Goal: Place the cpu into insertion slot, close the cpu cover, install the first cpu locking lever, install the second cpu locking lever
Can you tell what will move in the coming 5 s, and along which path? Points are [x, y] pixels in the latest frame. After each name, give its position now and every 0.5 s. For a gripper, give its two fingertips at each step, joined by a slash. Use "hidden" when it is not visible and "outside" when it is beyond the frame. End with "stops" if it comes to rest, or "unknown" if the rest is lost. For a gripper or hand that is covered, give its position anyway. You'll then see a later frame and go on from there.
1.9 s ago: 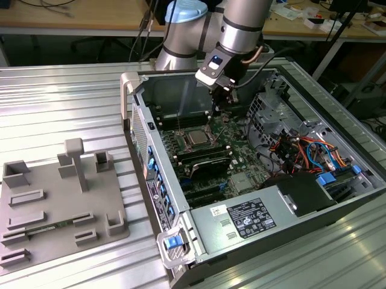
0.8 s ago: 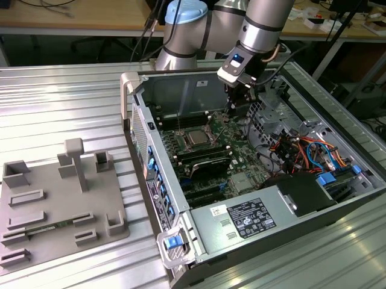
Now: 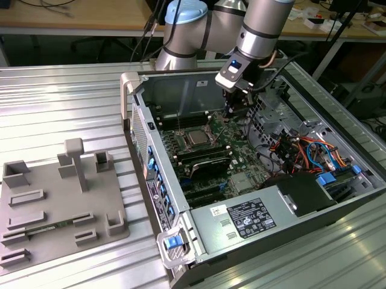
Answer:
metal CPU cover: [210, 130] [210, 130] [209, 130] [208, 129] [204, 129] [198, 134] stops
gripper: [229, 113]/[229, 113] [229, 114]/[228, 114] [227, 114]/[227, 114] [225, 115]/[225, 115] [220, 116]/[220, 116] [217, 117]/[217, 117] [213, 118]/[213, 118] [209, 120]/[209, 120] [206, 122]/[206, 121] [203, 124]/[203, 124] [199, 127]/[199, 126]

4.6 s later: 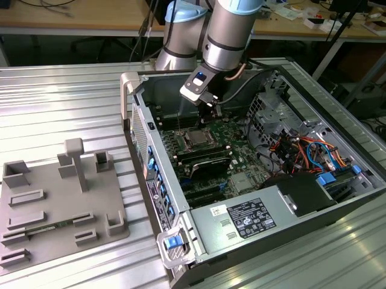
gripper: [202, 125]/[202, 125] [198, 127]/[197, 127] [194, 129]/[194, 129] [192, 132]/[192, 132] [191, 134]/[191, 134] stops

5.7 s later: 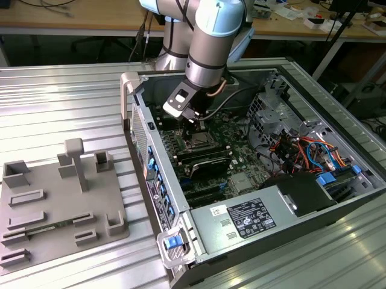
gripper: [189, 135]/[189, 135] [189, 135]/[189, 135] [190, 133]/[190, 133] [196, 132]/[196, 132] [199, 131]/[199, 131] [200, 131]/[199, 131] [200, 131]/[200, 131] [200, 131]/[200, 131] [201, 127]/[201, 127] [200, 125]/[200, 125] [199, 124]/[199, 124]

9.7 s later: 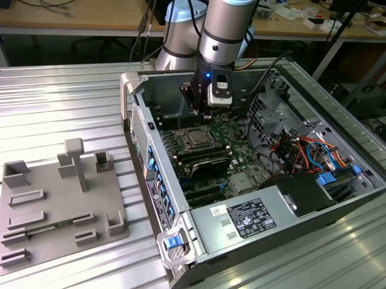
gripper: [201, 121]/[201, 120] [203, 120]/[202, 120] [202, 117]/[202, 117] [202, 116]/[202, 116] [202, 116]/[202, 116] [199, 117]/[198, 117] [194, 118]/[194, 118] [192, 119]/[192, 119] [191, 119]/[191, 118] [188, 119]/[188, 119] [185, 119]/[185, 119]

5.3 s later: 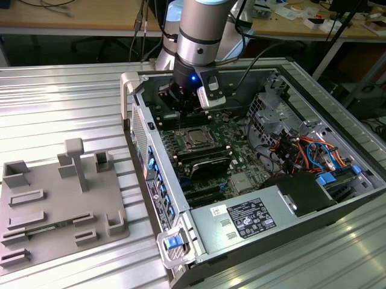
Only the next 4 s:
thin metal locking lever: [179, 123] [179, 123] [180, 123] [180, 123] [182, 123] [185, 123] [187, 122] stops
gripper: [183, 119]/[183, 119] [180, 120]/[179, 120] [179, 120]/[179, 120] [178, 119]/[178, 119] [177, 117]/[177, 117] [178, 115]/[178, 115] [182, 115]/[182, 115] [187, 114]/[187, 114] [190, 114]/[189, 114]

